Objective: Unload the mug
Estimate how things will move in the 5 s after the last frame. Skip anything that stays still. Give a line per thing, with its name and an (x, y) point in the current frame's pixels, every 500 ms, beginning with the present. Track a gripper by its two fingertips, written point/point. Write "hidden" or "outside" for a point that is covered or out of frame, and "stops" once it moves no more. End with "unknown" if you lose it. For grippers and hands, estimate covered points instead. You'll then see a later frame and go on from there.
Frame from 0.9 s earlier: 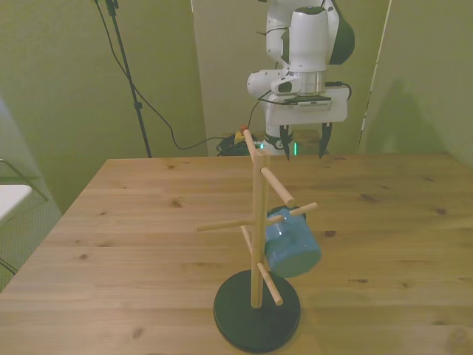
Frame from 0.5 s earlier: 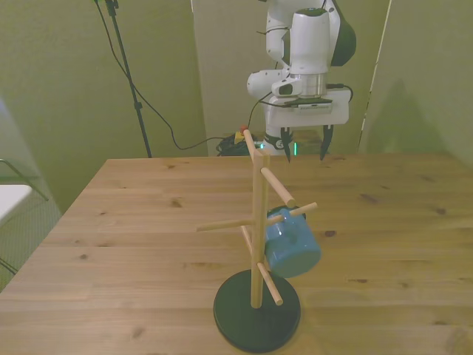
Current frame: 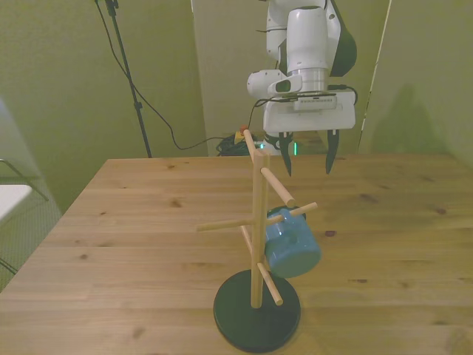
blue mug: (292, 243) (292, 243) (292, 243) (292, 243) (292, 243) (292, 243) (293, 237) (298, 240) (302, 240) (299, 241) (305, 228)
gripper: (292, 171)/(327, 169) (291, 189)/(331, 187) (283, 207)/(328, 208) (307, 213)/(352, 209) (293, 214)/(339, 211) (287, 220)/(335, 217) (295, 253)/(346, 247) (300, 254)/(343, 248) (310, 253)/(334, 249) (321, 251)/(325, 250) (330, 237)/(330, 237)

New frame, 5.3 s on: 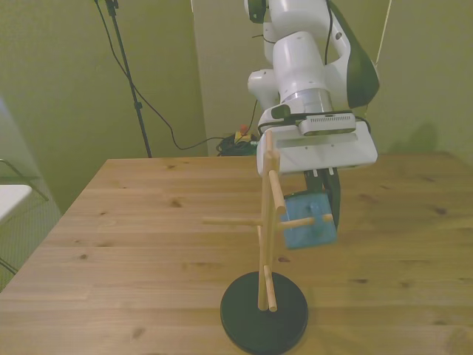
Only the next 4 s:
blue mug: (308, 220) (335, 214) (373, 201) (368, 183) (330, 193) (319, 213) stops
gripper: (334, 226)/(334, 226) (355, 219)/(355, 219) (410, 202)/(410, 202) (385, 177)/(385, 177) (338, 204)/(338, 204) (335, 218)/(335, 218) (336, 217)/(339, 217) (329, 216)/(347, 213) (323, 203)/(354, 198)

